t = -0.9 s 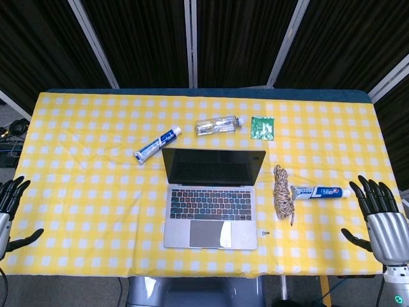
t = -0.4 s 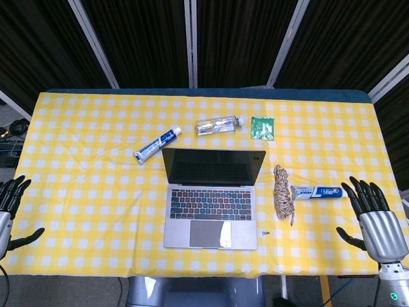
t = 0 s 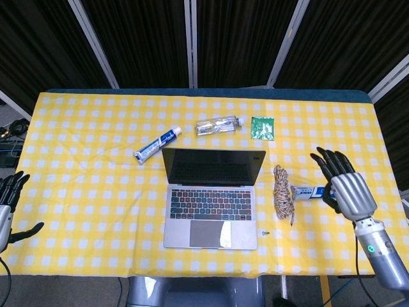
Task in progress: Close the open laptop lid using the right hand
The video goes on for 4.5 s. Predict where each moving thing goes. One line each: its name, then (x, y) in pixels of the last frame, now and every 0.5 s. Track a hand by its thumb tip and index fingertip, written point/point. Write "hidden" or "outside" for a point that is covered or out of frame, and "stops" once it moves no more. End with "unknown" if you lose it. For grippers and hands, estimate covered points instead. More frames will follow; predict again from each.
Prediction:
gray laptop: (212, 198) (212, 198) (212, 198) (212, 200) (211, 207) (210, 216) stops
right robot hand: (328, 185)/(311, 154) (277, 160)/(256, 139) (249, 162)/(228, 139) (240, 167)/(219, 143) (237, 181)/(215, 157) (235, 216)/(210, 195) (237, 230)/(216, 216) (242, 240)/(224, 231) (243, 238)/(225, 228) (281, 213)/(259, 181)

